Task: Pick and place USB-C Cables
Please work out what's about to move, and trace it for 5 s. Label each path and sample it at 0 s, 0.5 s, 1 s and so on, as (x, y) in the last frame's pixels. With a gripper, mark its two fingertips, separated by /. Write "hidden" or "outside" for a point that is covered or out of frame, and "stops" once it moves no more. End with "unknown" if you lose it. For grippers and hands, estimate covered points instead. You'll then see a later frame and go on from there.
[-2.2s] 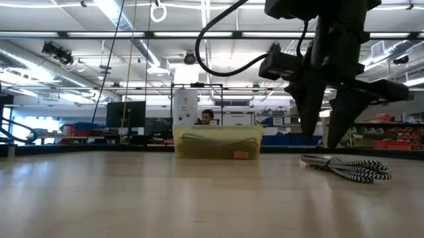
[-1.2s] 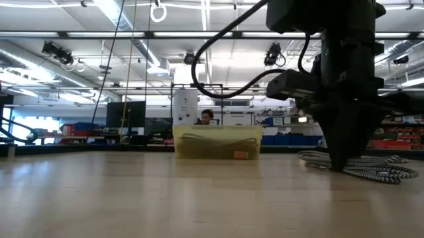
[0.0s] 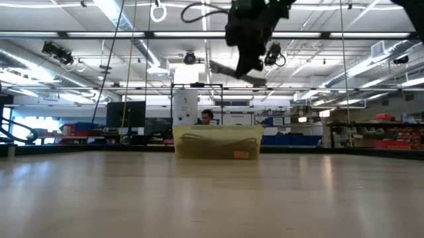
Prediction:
black-and-white braided cable bundle: (238, 74) (228, 106) (217, 104) (218, 112) (219, 119) (220, 123) (220, 126) (218, 137) stops
robot's right gripper: (236, 74)/(237, 75) (233, 120)/(233, 121) (219, 107)/(218, 108) (209, 95)/(208, 96) (220, 117)/(219, 117) (221, 128)/(220, 128) (220, 127)/(220, 128) (221, 128)/(219, 130) (206, 102)/(205, 103) (226, 125)/(225, 126) (228, 136)/(227, 137)

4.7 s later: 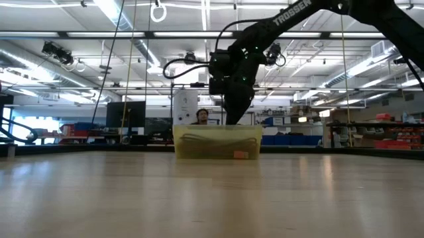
robot's right gripper: (227, 130)/(226, 131) (230, 138)/(230, 139) (227, 138)/(227, 138) (227, 139)/(227, 139) (229, 139)/(229, 139) (230, 139)/(230, 139) (238, 140)/(238, 140) (237, 137)/(236, 138) (217, 68)/(217, 71) outside outside

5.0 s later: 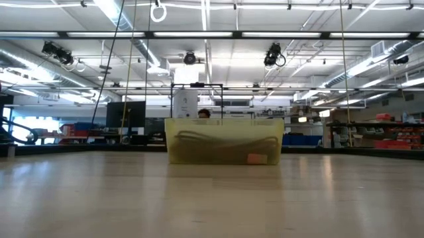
robot's left gripper: outside outside outside outside outside outside outside outside outside outside (94, 29)/(92, 27)
robot's right gripper: outside outside outside outside outside outside outside (335, 10)/(335, 12) (337, 13)/(337, 15) (339, 11)/(338, 13) (339, 25)/(339, 25)

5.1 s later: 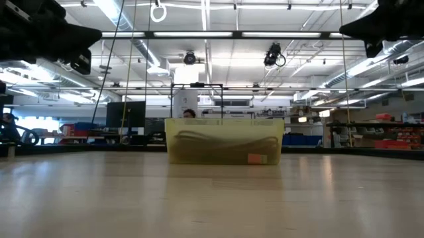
robot's left gripper: (100, 35)/(98, 33) (100, 36)/(99, 34) (100, 34)/(98, 33) (100, 36)/(98, 35) (99, 48)/(98, 47) (99, 49)/(98, 48) (99, 49)/(98, 48) (99, 49)/(98, 48) (94, 46)/(93, 44) stops
robot's right gripper: (339, 30)/(339, 31) (328, 54)/(328, 54) (327, 55)/(327, 55) (329, 63)/(329, 63) (328, 69)/(328, 70) stops

